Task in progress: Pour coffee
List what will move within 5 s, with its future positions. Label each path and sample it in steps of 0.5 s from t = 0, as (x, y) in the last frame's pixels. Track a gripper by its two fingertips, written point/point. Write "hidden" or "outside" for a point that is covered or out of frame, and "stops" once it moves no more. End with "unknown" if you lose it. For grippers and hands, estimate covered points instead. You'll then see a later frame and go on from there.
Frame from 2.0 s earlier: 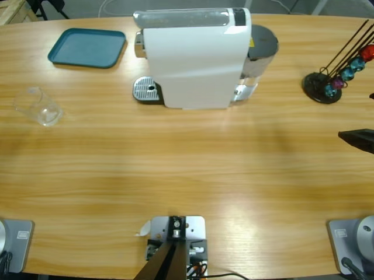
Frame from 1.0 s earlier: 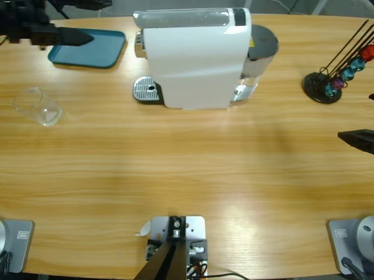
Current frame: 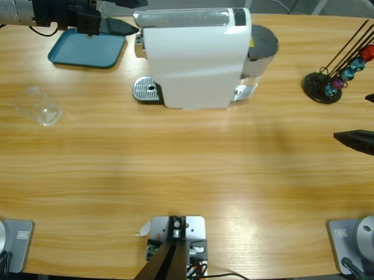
red coffee capsule: (368, 53) (368, 53) (368, 53) (368, 53) (368, 53) (368, 53) (368, 53) (369, 52) hidden hidden (287, 39)
silver coffee machine lever: (181, 18) (182, 15) (192, 10) (224, 3) stops
robot's left gripper: (127, 22)/(130, 10) (127, 16)/(127, 16) outside outside (54, 24)/(80, 70) (38, 21)/(67, 65) (38, 21)/(67, 64) (38, 22)/(67, 64) (38, 23)/(67, 65) (40, 23)/(69, 65) (26, 61)/(50, 105)
robot's right gripper: (355, 138)/outside (350, 138)/outside (350, 138)/outside (371, 85)/outside outside (369, 55)/outside (371, 56)/outside outside outside outside (276, 32)/(276, 32)

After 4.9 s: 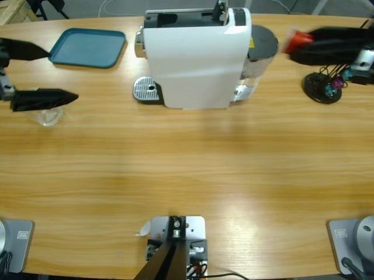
red coffee capsule: (299, 42) (240, 28) (181, 13) (160, 10) hidden hidden hidden hidden hidden hidden hidden
silver coffee machine lever: (224, 3) (224, 3) (224, 3) (224, 3) (224, 3) hidden hidden (222, 3) (206, 5) (180, 12) (181, 18)
robot's left gripper: (34, 54)/(59, 97) (10, 81)/(34, 126) (9, 79)/(35, 123) (10, 77)/(35, 122) (11, 75)/(37, 119) (13, 70)/(40, 114) (11, 67)/(39, 108) outside/(22, 93) outside/(12, 89) outside/(10, 85) outside/(10, 84)
robot's right gripper: (313, 46)/(313, 46) outside outside (170, 10)/(170, 10) (164, 28)/outside outside outside outside outside (147, 2)/(147, 2) (153, 21)/(153, 21)

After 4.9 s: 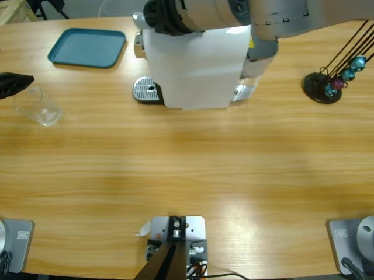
clear drinking glass: (38, 107) (38, 107) (38, 107) (38, 107) (38, 107) (52, 98) (68, 84) (82, 63) (113, 68) (126, 70) (133, 73)
robot's left gripper: outside/(10, 84) outside outside/(27, 87) (8, 102)/(46, 100) (27, 109)/(56, 106) (37, 107)/(37, 107) (74, 89)/(74, 89) (82, 54)/(82, 54) (115, 61)/(115, 61) (125, 68)/(125, 68) (134, 71)/(134, 71)
robot's right gripper: (152, 20)/(152, 20) (150, 31)/(201, 12) (275, 142)/(303, 97) (271, 154)/(298, 111) (269, 161)/(296, 120) (267, 168)/(294, 128) (282, 161)/(307, 117) (309, 181)/(330, 133) (310, 177)/(332, 130) (308, 171)/(332, 125) (308, 170)/(332, 124)

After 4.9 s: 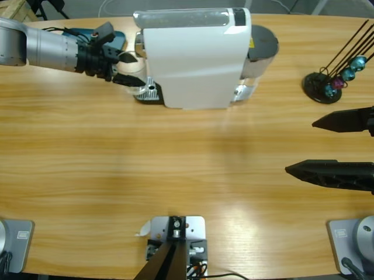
clear drinking glass: (132, 72) (138, 76) stops
robot's left gripper: (133, 70)/(133, 70) (138, 69)/(141, 80) (134, 57)/(141, 86) (98, 46)/(106, 78) (44, 75)/(63, 97) (38, 70)/(60, 91) (41, 72)/(64, 93) (46, 75)/(68, 95) stops
robot's right gripper: (308, 170)/(332, 124) (308, 169)/(333, 124) (307, 169)/(332, 125) (320, 144)/(347, 105) (326, 60)/(326, 60) outside outside outside outside outside outside

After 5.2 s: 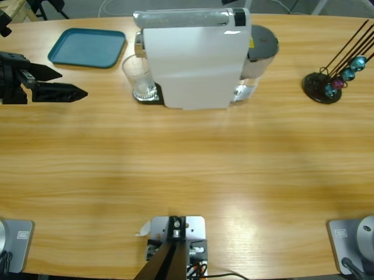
robot's left gripper: (48, 75)/(71, 95) (49, 79)/(71, 99) (48, 79)/(70, 99) (42, 79)/(64, 100) (40, 60)/(64, 83) (59, 54)/(76, 90) (61, 62)/(77, 99) (60, 64)/(75, 101) (57, 67)/(72, 105) stops
robot's right gripper: outside outside outside (283, 13)/outside (295, 106)/(330, 78) (298, 143)/(327, 112) (301, 142)/(330, 110) (313, 138)/(345, 107) (327, 137)/(360, 101) (330, 136)/(363, 100) (330, 136)/(363, 100)

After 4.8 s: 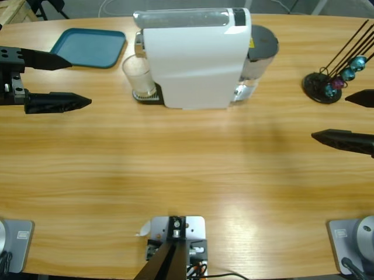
clear drinking glass: (140, 77) (140, 77) (140, 77) (140, 77) (140, 77) (139, 77) (133, 74) (128, 72) (117, 65) (97, 51) (77, 37)
robot's left gripper: (55, 64)/(71, 103) (57, 67)/(72, 105) (53, 68)/(68, 107) (85, 52)/(91, 85) (117, 54)/(121, 83) (127, 55)/(131, 84) (131, 60)/(133, 76) (131, 66)/(131, 66) (89, 45)/(89, 45) (63, 28)/(63, 28) (57, 27)/(82, 33)
robot's right gripper: (330, 136)/(363, 100) (330, 136)/(363, 100) (330, 136)/(363, 100) (322, 137)/(355, 101) (318, 138)/(351, 103) (318, 138)/(351, 103) (318, 138)/(351, 103) (318, 138)/(351, 103) (318, 138)/(350, 104) (316, 139)/(348, 104) (315, 139)/(347, 105)

